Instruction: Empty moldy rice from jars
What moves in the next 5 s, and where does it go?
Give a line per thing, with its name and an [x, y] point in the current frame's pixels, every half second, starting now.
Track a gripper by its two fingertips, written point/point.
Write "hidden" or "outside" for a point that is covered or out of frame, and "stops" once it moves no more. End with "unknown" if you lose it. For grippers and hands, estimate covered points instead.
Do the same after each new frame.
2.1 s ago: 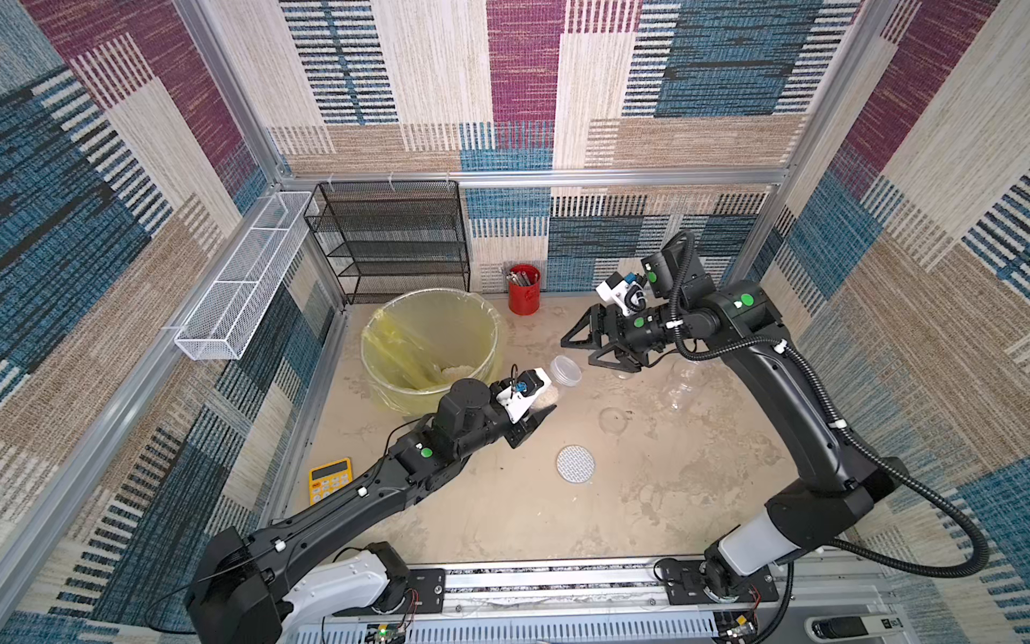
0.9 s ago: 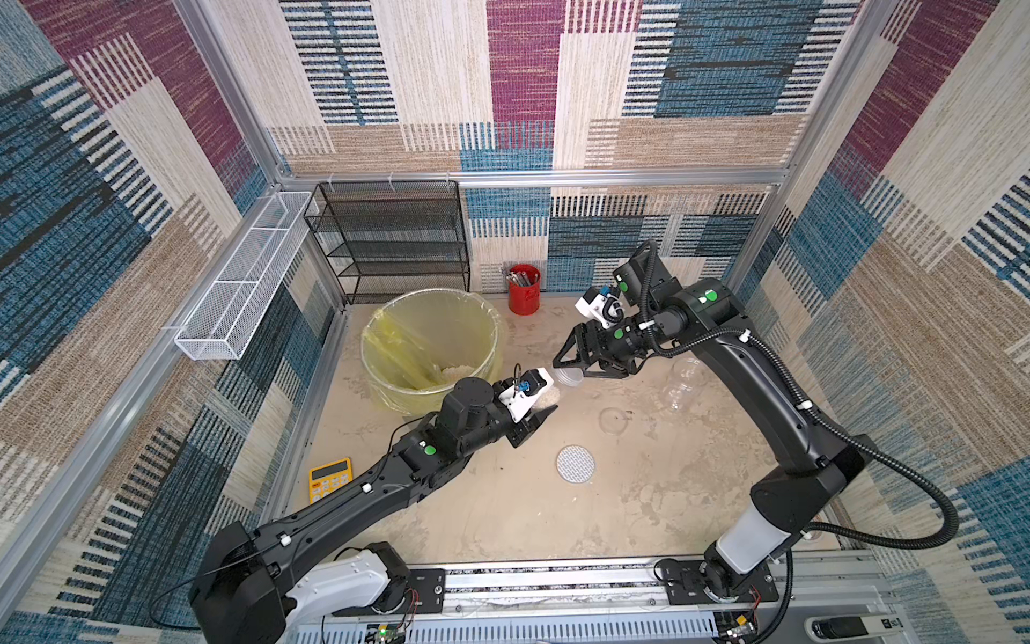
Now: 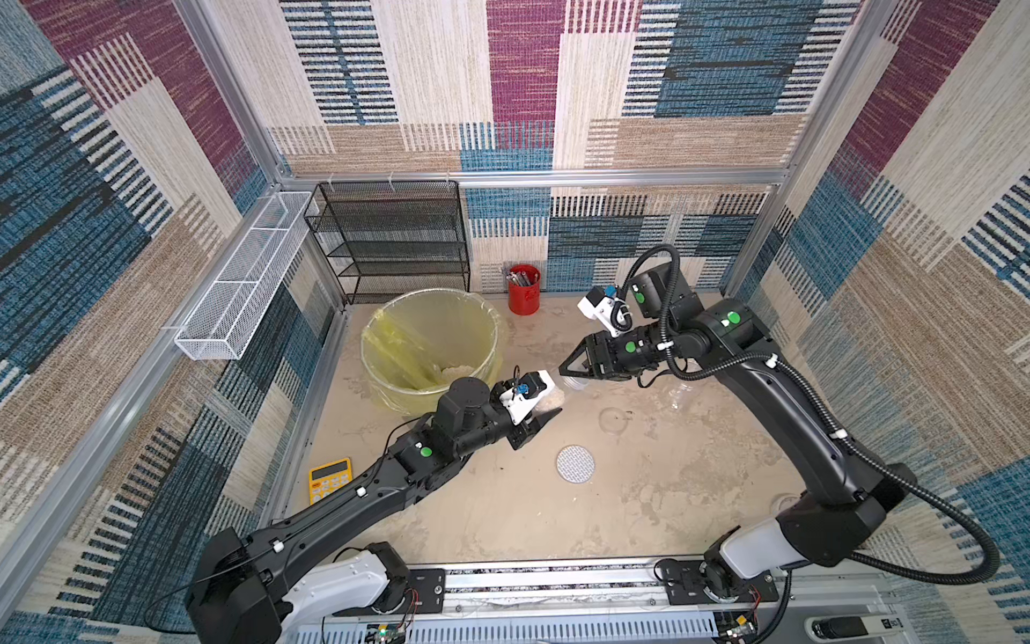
robot's right gripper: [561, 371]/[578, 372] [556, 381]/[566, 370] [556, 394]/[559, 374] [566, 404]/[566, 371] [572, 399]/[576, 359] [595, 407]/[606, 362] [573, 354]/[591, 357] [561, 352]/[583, 363] [549, 360]/[574, 368] [548, 372]/[572, 377] [552, 377]/[572, 379]

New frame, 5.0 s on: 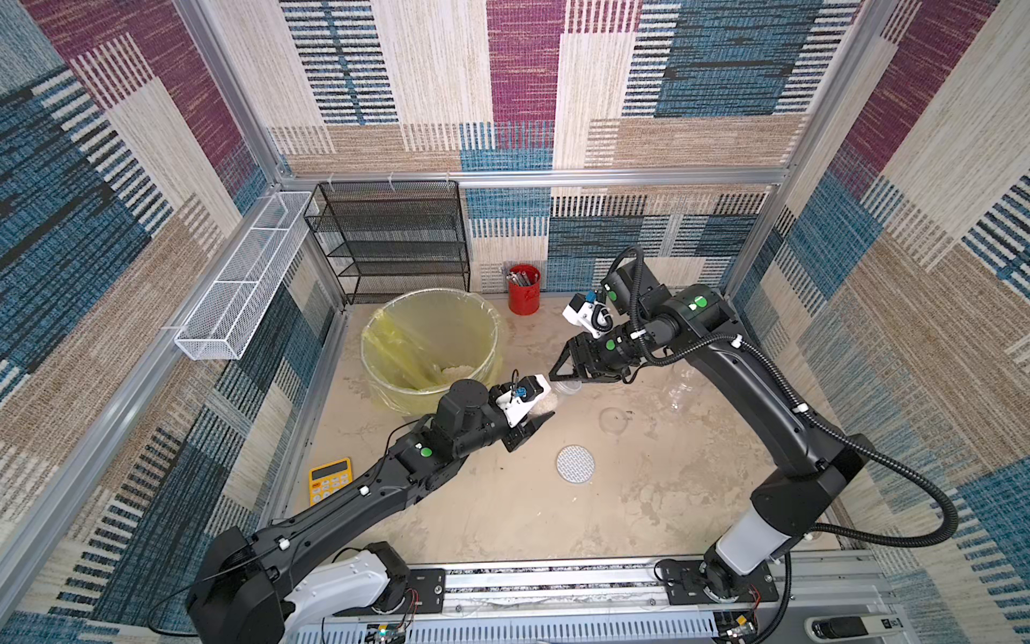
robot's right gripper: [552, 377]/[572, 379] [550, 376]/[565, 371] [550, 392]/[558, 377] [555, 404]/[556, 381] [560, 404]/[559, 378] [558, 404]/[558, 371] [563, 408]/[566, 370] [581, 405]/[591, 367] [590, 374]/[608, 363] [571, 345]/[594, 353] [560, 366]/[587, 373]

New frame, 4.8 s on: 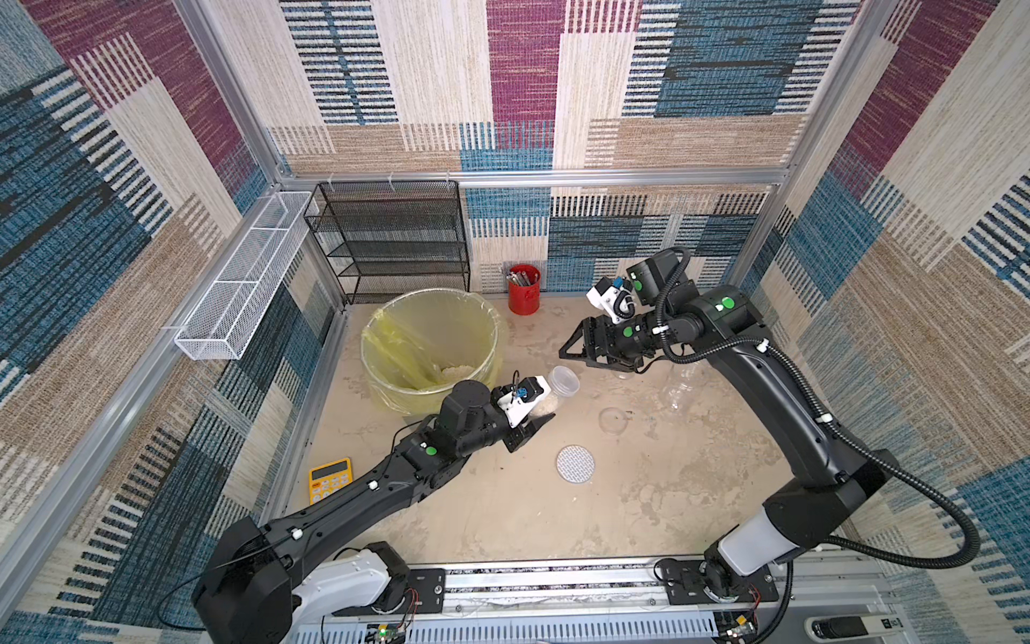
translucent jar lid: [563, 380] [568, 383] [568, 383] [566, 380] [564, 377] [564, 375] [570, 374] [573, 378] [571, 390] [570, 401] [567, 407]
robot's right gripper: [561, 354]/[587, 362] [555, 376]/[583, 380] [553, 382]/[577, 384] [554, 382]/[576, 382] [558, 386]/[575, 382] [557, 383]/[569, 373] [565, 388]/[572, 370] [576, 392]/[578, 369] [576, 396]/[577, 372] [569, 380]/[572, 355] [578, 388]/[587, 366]

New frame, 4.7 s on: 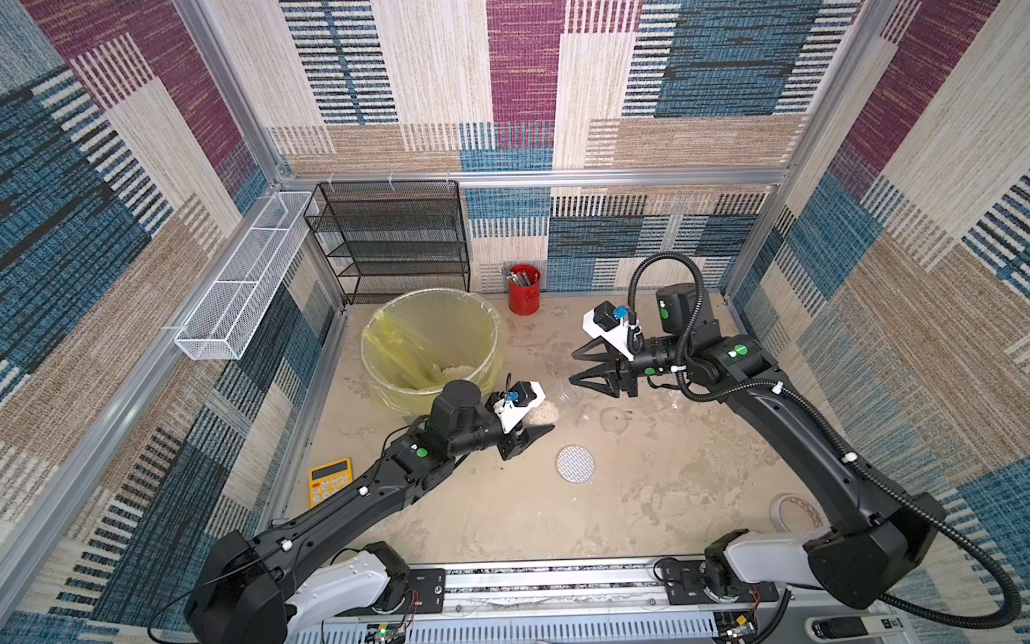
clear plastic jar: [552, 401] [540, 401] [529, 401] [494, 372] [457, 351] [436, 347] [431, 362] [442, 357] [452, 353] [455, 354] [446, 353]
robot's left gripper: [540, 403]/[552, 427] [524, 403]/[539, 426] [513, 405]/[529, 426] [475, 371]/[499, 388] [431, 351]/[458, 365] [404, 339]/[428, 356] [398, 349]/[414, 371] [395, 333]/[403, 358] [391, 323]/[394, 349] stops
robot's right gripper: [570, 380]/[573, 356] [583, 387]/[596, 367] [585, 387]/[602, 374] [585, 408]/[604, 403] [582, 412]/[601, 407] [583, 405]/[602, 398] stops

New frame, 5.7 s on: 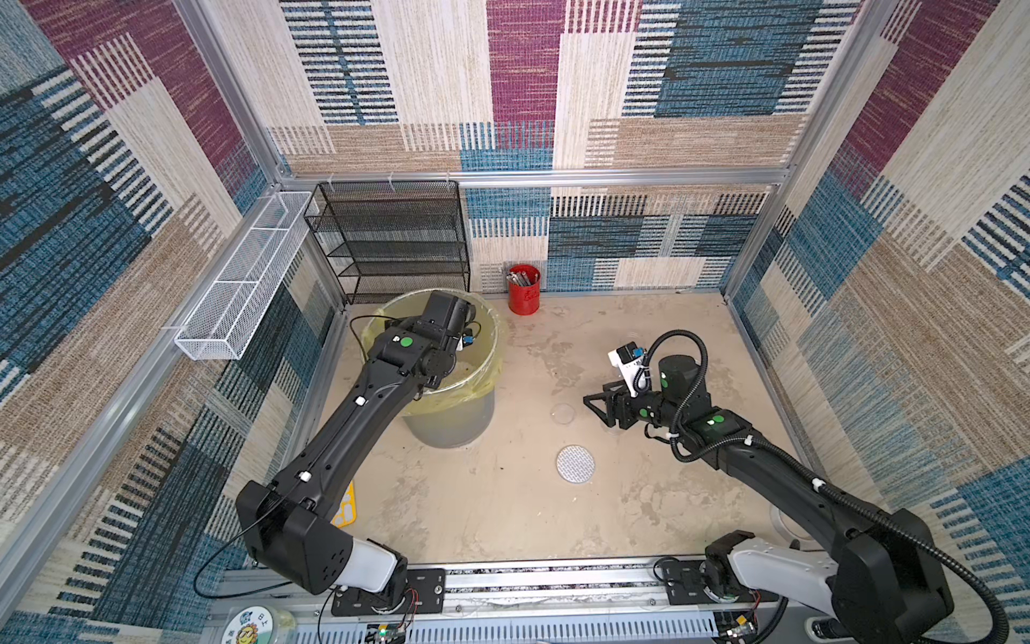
clear plastic jar: [436, 353] [438, 336] [473, 333] [539, 355] [581, 362] [587, 360] [587, 365] [588, 374] stops
robot's left gripper: [390, 326]/[393, 352] [389, 325]/[405, 349] [441, 335]/[465, 356] [526, 360]/[544, 383] [568, 364]/[585, 388] [573, 364]/[591, 387] [575, 373]/[592, 396] [575, 378]/[591, 402] [572, 388]/[586, 412] [571, 390]/[584, 416] [573, 373]/[593, 406]
robot's right gripper: [584, 400]/[603, 389] [582, 389]/[600, 378] [592, 364]/[606, 347] [605, 359]/[616, 338] [598, 363]/[612, 347] [611, 352]/[629, 333] [605, 351]/[617, 337] [598, 372]/[607, 359] [592, 386]/[596, 380] stops

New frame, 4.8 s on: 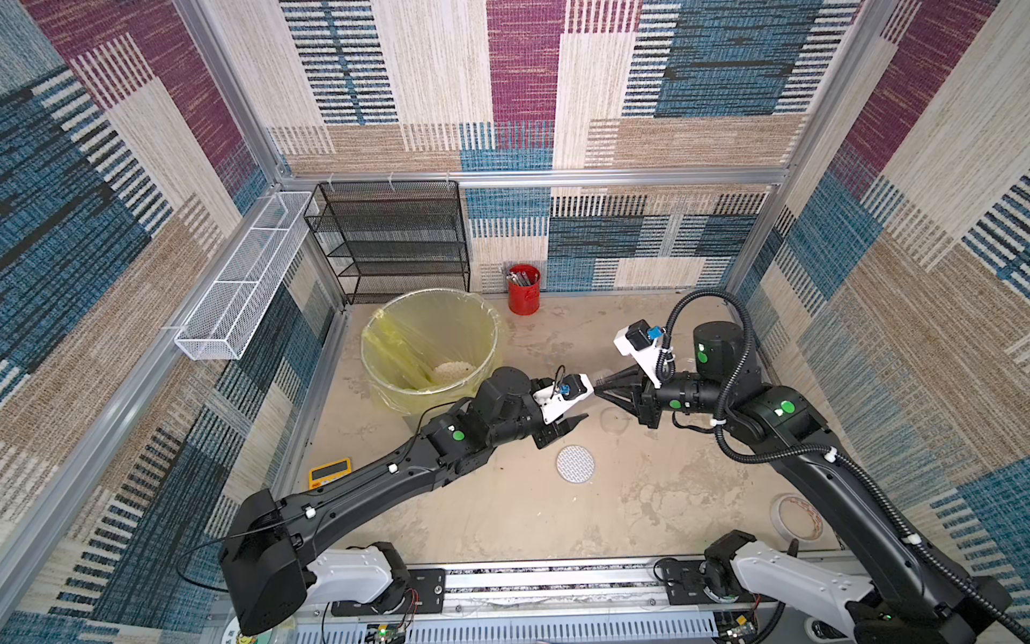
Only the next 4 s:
clear plastic jar: [589, 385] [592, 370] [583, 332] [570, 306] [566, 305] [569, 324] [568, 349] [566, 360] [566, 363]
robot's left gripper: [572, 388]/[585, 413] [569, 367]/[594, 406] [556, 368]/[586, 415] [518, 371]/[554, 419] [473, 376]/[518, 411] [445, 386]/[494, 414] [441, 397]/[489, 422] [439, 413]/[486, 437] [428, 426]/[475, 445]
robot's right gripper: [594, 391]/[597, 386] [594, 383]/[595, 381] [597, 345]/[599, 343] [589, 315]/[590, 313] [571, 302]/[573, 301] [568, 321]/[570, 321] [563, 336]/[565, 335] [560, 344]/[562, 344] [560, 346]/[563, 346]

